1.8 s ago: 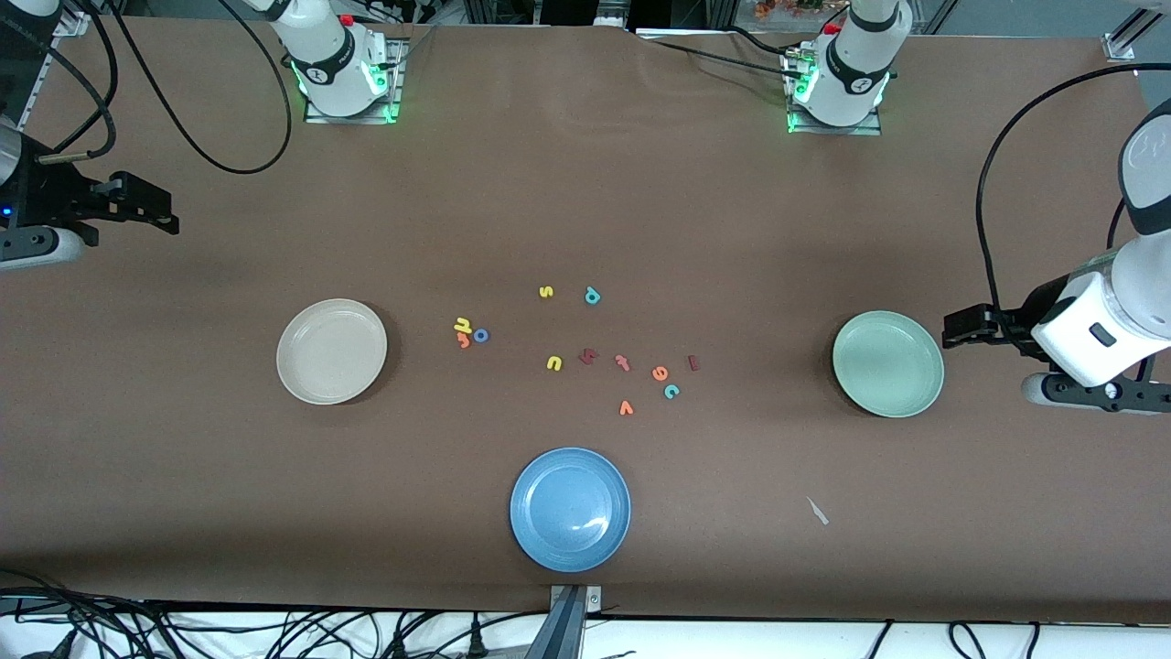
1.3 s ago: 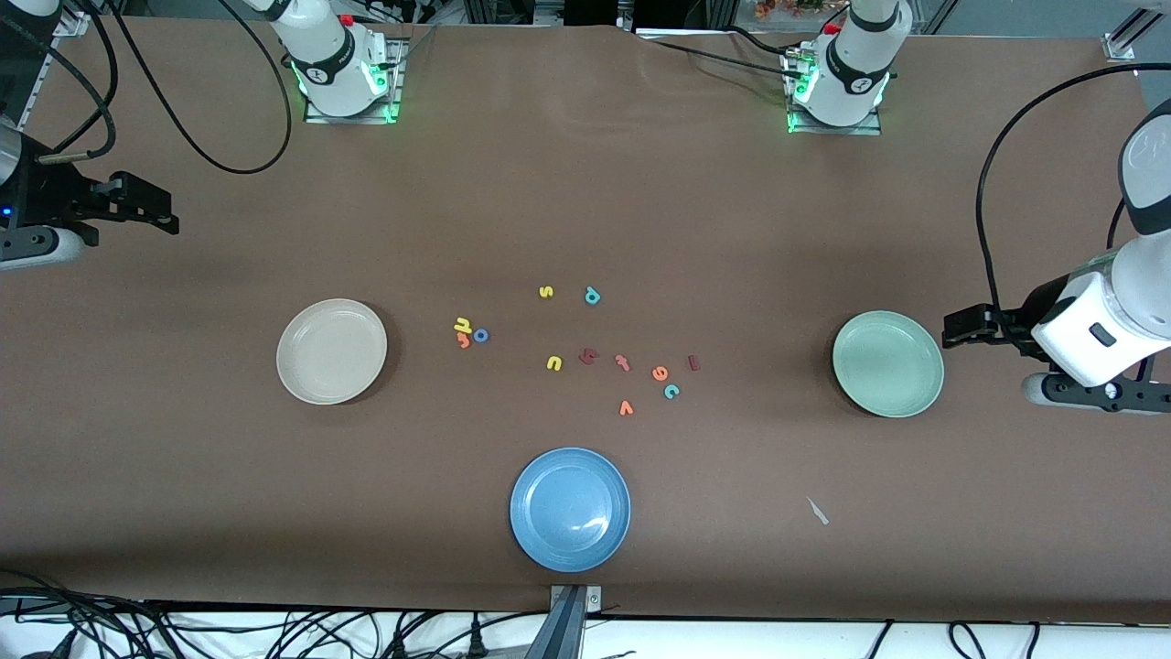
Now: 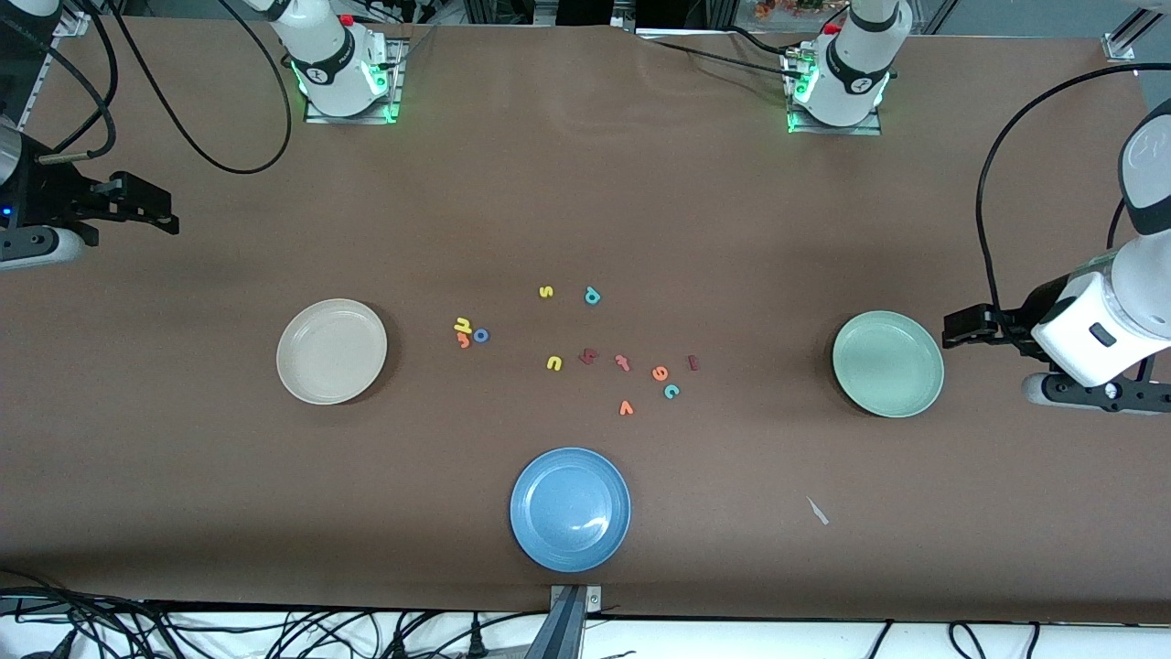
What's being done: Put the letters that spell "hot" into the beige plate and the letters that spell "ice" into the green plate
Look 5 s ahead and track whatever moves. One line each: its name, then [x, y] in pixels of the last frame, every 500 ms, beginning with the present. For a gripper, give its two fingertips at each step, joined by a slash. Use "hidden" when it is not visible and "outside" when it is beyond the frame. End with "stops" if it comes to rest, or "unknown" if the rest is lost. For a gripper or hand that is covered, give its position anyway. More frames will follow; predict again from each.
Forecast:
robot's left gripper: [946, 340]/[1018, 347] [946, 340]/[1018, 347] [946, 340]/[1018, 347] [946, 340]/[1018, 347] [946, 340]/[1018, 347] [946, 340]/[1018, 347] [955, 341]/[1026, 347] [880, 349]/[941, 355] [769, 376]/[825, 371] [719, 381]/[754, 372] [685, 374]/[712, 365]

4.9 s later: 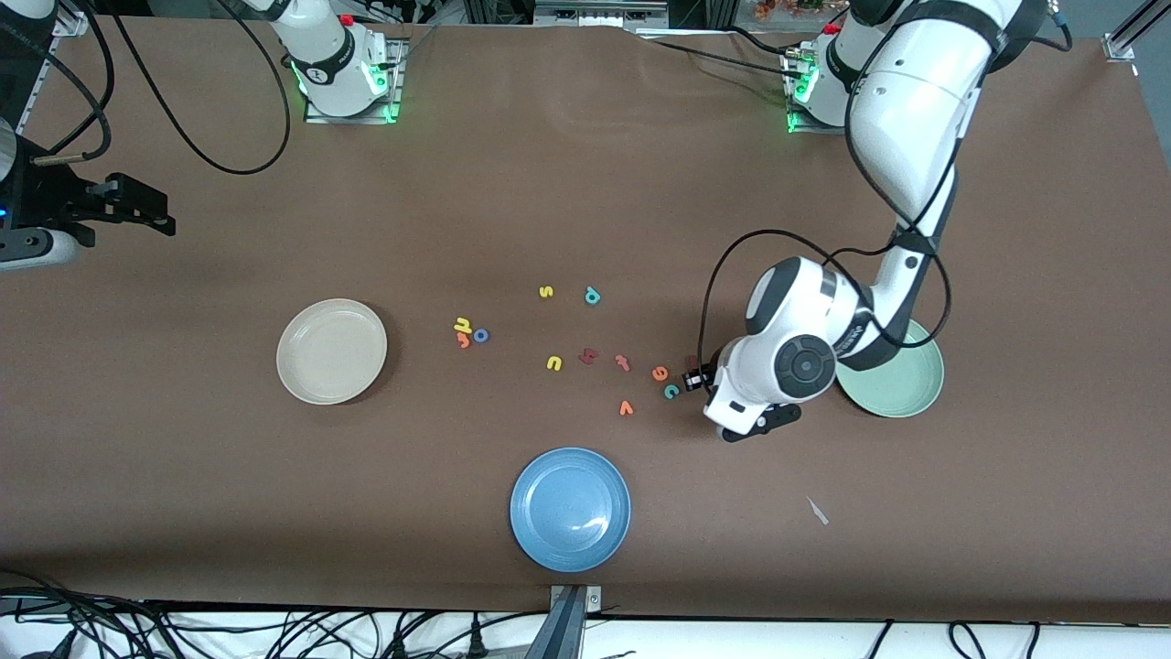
dark red letter i: [693, 362] [693, 362] hidden hidden [692, 381] [835, 371] [884, 358] [873, 361] hidden hidden [873, 361]
robot's left gripper: [691, 374]/[720, 365] [684, 370]/[708, 362] [681, 362]/[703, 355] [685, 361]/[693, 358] [704, 372]/[707, 371] [839, 364]/[843, 363] [892, 350]/[896, 350] [882, 347]/[902, 348] [829, 362]/[877, 359] [729, 402]/[775, 385] [675, 399]/[715, 375]
robot's right gripper: [97, 239]/[171, 228] [95, 239]/[168, 230] [88, 241]/[160, 233] [96, 250]/[166, 243] [130, 241]/[198, 230] [229, 291]/[287, 276] [330, 328]/[383, 317] [398, 328]/[449, 321] [423, 325]/[471, 320] [429, 317]/[475, 313] [433, 317]/[475, 312]

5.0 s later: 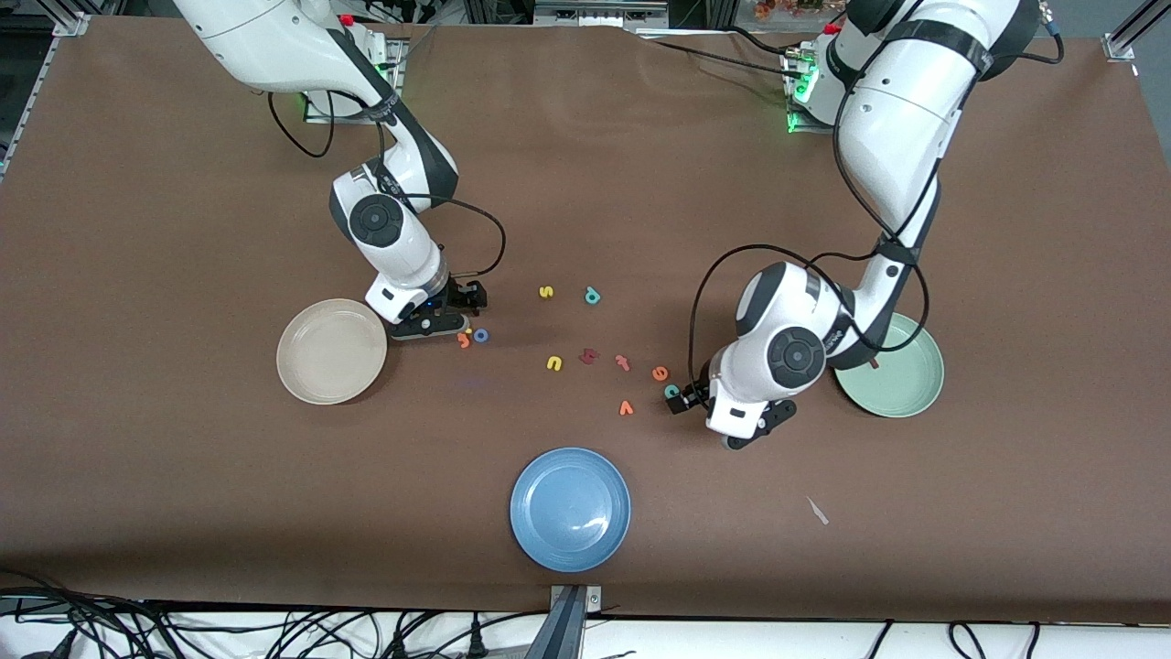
yellow letter h: [463, 324] [463, 324] hidden hidden hidden [443, 337] [395, 345] [322, 353] [307, 358] stops
robot's left gripper: [674, 399]/[715, 376] [650, 389]/[687, 367] [651, 383]/[676, 370] [655, 382]/[671, 373] [660, 387]/[677, 377] [662, 391]/[678, 381] [665, 398]/[683, 387] [668, 397]/[679, 390] [689, 414]/[701, 408] [835, 383]/[849, 379] [919, 363]/[933, 361]
robot's right gripper: [433, 317]/[475, 312] [439, 318]/[472, 314] [444, 321]/[471, 317] [448, 321]/[472, 318] [459, 320]/[465, 319] [455, 325]/[459, 324] [395, 329]/[399, 327] [309, 338]/[316, 335] [292, 341]/[334, 326] [368, 346]/[412, 333] [413, 357]/[455, 344]

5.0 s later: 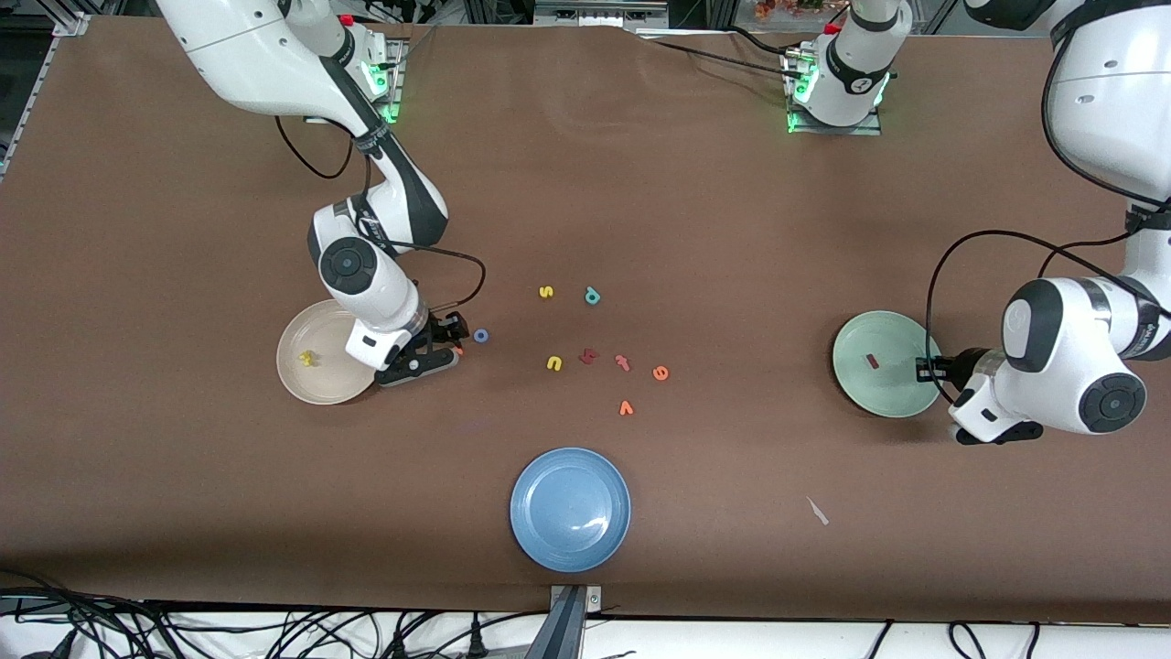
robot's left gripper: [919, 363]/[933, 361] [904, 367]/[934, 365] [837, 384]/[887, 371] [704, 382]/[749, 363] [653, 378]/[689, 363] [645, 372]/[678, 359] [644, 370]/[674, 359] [650, 369]/[665, 364] [657, 382]/[669, 377] [775, 374]/[789, 370] [880, 356]/[894, 355]
robot's right gripper: [413, 357]/[455, 344] [433, 361]/[472, 347] [439, 361]/[478, 346] [424, 368]/[463, 352] [425, 365]/[462, 350] [431, 364]/[457, 354] [436, 362]/[452, 356] [423, 363]/[438, 356] [329, 368]/[344, 358] [299, 365]/[319, 352] [298, 368]/[333, 347]

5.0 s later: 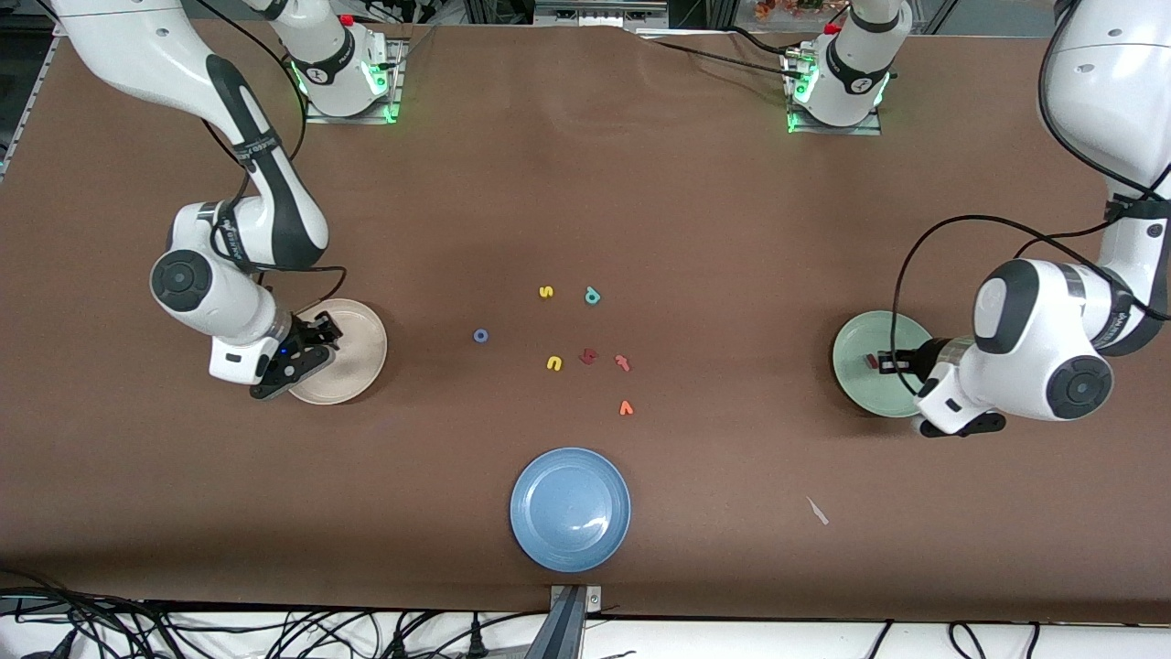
blue letter o: [481, 335] [481, 335] hidden hidden hidden hidden hidden hidden hidden [320, 370] [320, 370]
robot's left gripper: [880, 356]/[894, 355] [888, 342]/[912, 342] [903, 365]/[957, 364] [947, 384]/[1010, 384] [970, 393]/[1038, 394] [987, 375]/[1058, 376] [986, 362]/[1057, 363] [974, 353]/[1050, 355] [964, 342]/[1039, 344] stops
robot's right gripper: [298, 368]/[333, 347] [379, 349]/[415, 334] [453, 340]/[488, 329] [464, 341]/[498, 332] [470, 341]/[487, 336] [463, 345]/[477, 340] [379, 352]/[393, 345] [314, 358]/[336, 346] [298, 359]/[348, 337] [263, 333]/[321, 314] [191, 269]/[259, 250]

